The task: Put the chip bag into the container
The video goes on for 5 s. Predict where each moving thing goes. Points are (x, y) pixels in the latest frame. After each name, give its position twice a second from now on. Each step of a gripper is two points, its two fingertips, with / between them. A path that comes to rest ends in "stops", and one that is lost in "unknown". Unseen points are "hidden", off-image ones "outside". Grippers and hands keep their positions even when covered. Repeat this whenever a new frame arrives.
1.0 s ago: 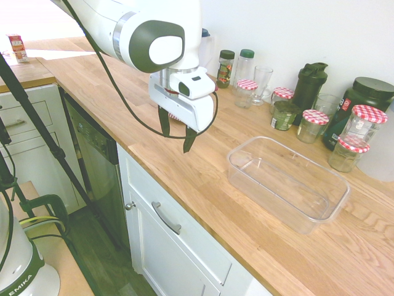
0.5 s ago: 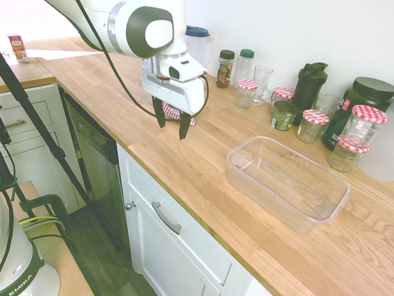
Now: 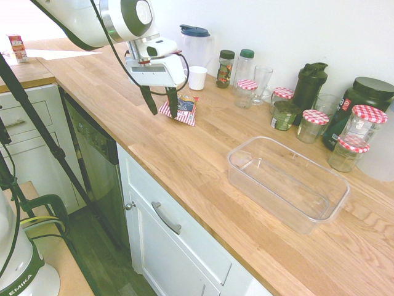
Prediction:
red and white striped chip bag: (180, 110) (180, 110) (180, 110) (180, 110) (180, 110) (181, 108) (185, 92) (189, 76) (209, 77) (247, 109) (274, 136)
gripper: (174, 115)/(156, 112) (169, 107)/(152, 108) (172, 106)/(156, 109) (174, 106)/(158, 110) (171, 111)/(163, 113) (169, 111)/(166, 112) (165, 96)/(165, 96) (178, 59)/(178, 59) (216, 70)/(216, 70) (260, 108)/(260, 108) (294, 141)/(294, 141)

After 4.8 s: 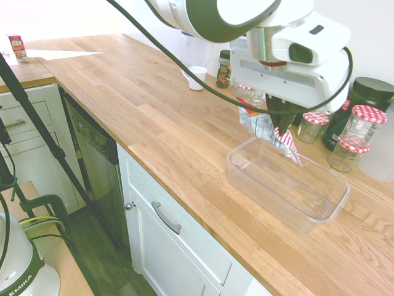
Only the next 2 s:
red and white striped chip bag: (268, 130) (282, 146) (280, 158) (279, 168) (281, 172)
gripper: (284, 133)/(284, 133) (300, 150)/(300, 150) (296, 162)/(296, 162) (295, 173)/(295, 173) (298, 175)/(298, 175)

